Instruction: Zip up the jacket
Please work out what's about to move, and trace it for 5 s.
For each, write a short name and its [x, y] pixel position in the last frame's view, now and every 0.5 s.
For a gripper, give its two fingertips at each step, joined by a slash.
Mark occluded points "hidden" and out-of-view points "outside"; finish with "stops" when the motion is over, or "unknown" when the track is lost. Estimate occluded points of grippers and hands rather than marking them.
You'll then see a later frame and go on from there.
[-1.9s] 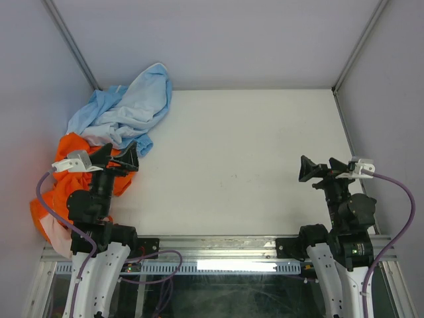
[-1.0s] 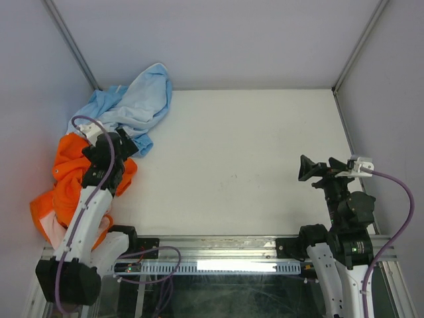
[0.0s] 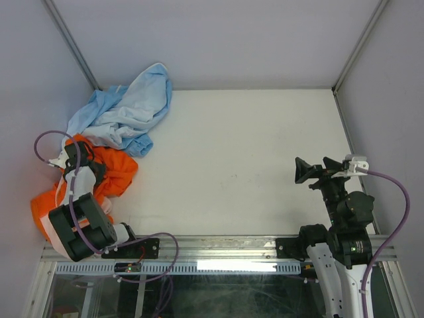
orange jacket with pink lining: [80, 189] [114, 175] [177, 162] [219, 160] [224, 166] [224, 166] [224, 166] [224, 166] [228, 161] [231, 150] [233, 150]
robot's left gripper: [102, 175]/[103, 174] [134, 138]/[135, 137] [235, 111]/[237, 111] [242, 133]/[259, 137] [176, 153]/[194, 149] [179, 172]/[195, 168] [185, 175]/[200, 171] [186, 172]/[201, 168] [189, 168]/[205, 164] [192, 163]/[208, 159] [196, 166]/[212, 163]
robot's right gripper: [298, 157]/[323, 157] [295, 157]/[320, 156] [295, 157]/[320, 156] [286, 157]/[310, 154] [239, 171]/[255, 163] [206, 163]/[224, 154] [232, 156]/[235, 155] [251, 171]/[256, 170] [257, 160]/[271, 161] [265, 129]/[282, 131] [226, 140]/[243, 137]

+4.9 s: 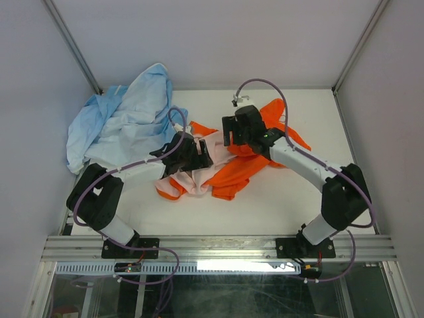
orange jacket with pink lining: [233, 150] [233, 151] [238, 142] [240, 136] [239, 141] [240, 145] [240, 146] [239, 146] [239, 143] [241, 147] [242, 149]
robot's left gripper: [196, 166]/[212, 163] [196, 167]/[213, 164] [197, 162]/[214, 159] [198, 119]/[216, 116] [180, 140]/[200, 136] [162, 169]/[178, 159] [171, 152]/[181, 147] [175, 145]/[175, 145] [197, 88]/[198, 89] [244, 189]/[245, 192] [222, 162]/[234, 177]
robot's right gripper: [226, 137]/[244, 134] [234, 142]/[242, 141] [254, 135]/[254, 135] [279, 92]/[279, 92] [260, 177]/[261, 177] [256, 181]/[266, 182] [255, 173]/[266, 173] [254, 171]/[266, 171] [255, 169]/[266, 170] [255, 169]/[267, 169] [239, 173]/[252, 168]

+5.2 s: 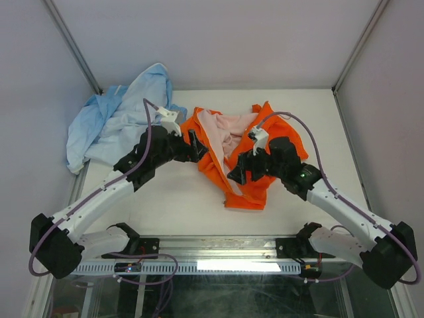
orange jacket with pink lining: [242, 149] [242, 149] [244, 150] [244, 150] [238, 149] [229, 156] stops
robot's left gripper: [190, 146]/[207, 149] [181, 151]/[195, 143] [182, 148]/[195, 139] [191, 142]/[197, 138] [184, 99]/[186, 99] [167, 124]/[178, 122] [172, 111]/[190, 108] [184, 117]/[200, 113] [227, 110]/[239, 108] [209, 126]/[224, 123] [203, 122]/[218, 119]
robot's right gripper: [228, 175]/[241, 168] [220, 173]/[228, 168] [244, 171]/[244, 171] [250, 180]/[250, 180] [238, 179]/[238, 179] [218, 207]/[223, 204] [238, 152]/[250, 149] [243, 141]/[257, 140] [248, 136]/[262, 135] [246, 136]/[259, 136] [245, 154]/[258, 153]

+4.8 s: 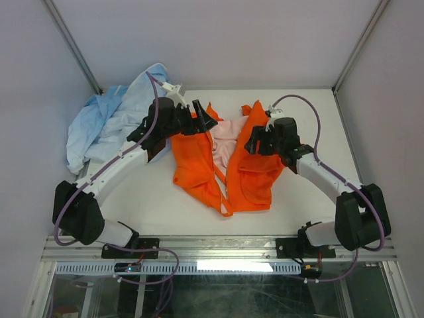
orange jacket with pink lining: [229, 157] [229, 157] [228, 157] [228, 155] [230, 149] [231, 145] stops
robot's left gripper: [201, 124]/[216, 121] [207, 124]/[222, 120] [238, 131]/[251, 130] [214, 144]/[228, 143] [182, 172]/[198, 169] [192, 157]/[208, 157] [182, 184]/[198, 181] [183, 197]/[199, 196] [204, 187]/[220, 187] [215, 171]/[230, 170] [230, 177]/[240, 175]
robot's right gripper: [245, 146]/[259, 146] [247, 158]/[261, 157] [250, 159]/[263, 159] [247, 165]/[261, 165] [258, 151]/[271, 154] [255, 149]/[270, 151] [229, 188]/[242, 185] [240, 189]/[254, 187] [247, 188]/[251, 187] [239, 180]/[239, 180] [235, 184]/[235, 184]

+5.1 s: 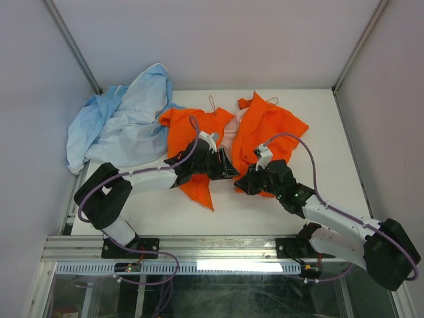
robot's left gripper: [233, 176]/[239, 174] [236, 173]/[237, 173] [239, 173]/[239, 173] [229, 168]/[237, 169] [222, 174]/[232, 181] [227, 172]/[234, 186] [234, 179]/[235, 184] [232, 181]/[232, 181] [234, 187]/[234, 187] [225, 189]/[233, 199] [190, 200]/[204, 201]
robot's right gripper: [235, 183]/[235, 183] [235, 182]/[239, 180] [233, 184]/[236, 182] [236, 184]/[236, 184] [237, 175]/[237, 175] [236, 178]/[236, 178] [236, 179]/[236, 179] [237, 178]/[237, 178] [236, 175]/[236, 175] [240, 167]/[240, 167] [242, 171]/[242, 171]

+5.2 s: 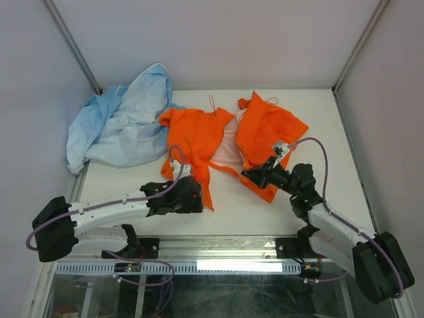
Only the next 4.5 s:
robot's left gripper: [185, 207]/[202, 206] [190, 201]/[207, 200] [192, 195]/[209, 194] [195, 191]/[199, 192] [206, 177]/[208, 178] [215, 176]/[217, 178] [216, 174]/[217, 176] stops
robot's right gripper: [242, 171]/[242, 171] [242, 171]/[242, 171] [242, 172]/[242, 172] [241, 173]/[241, 173] [234, 179]/[234, 179] stops

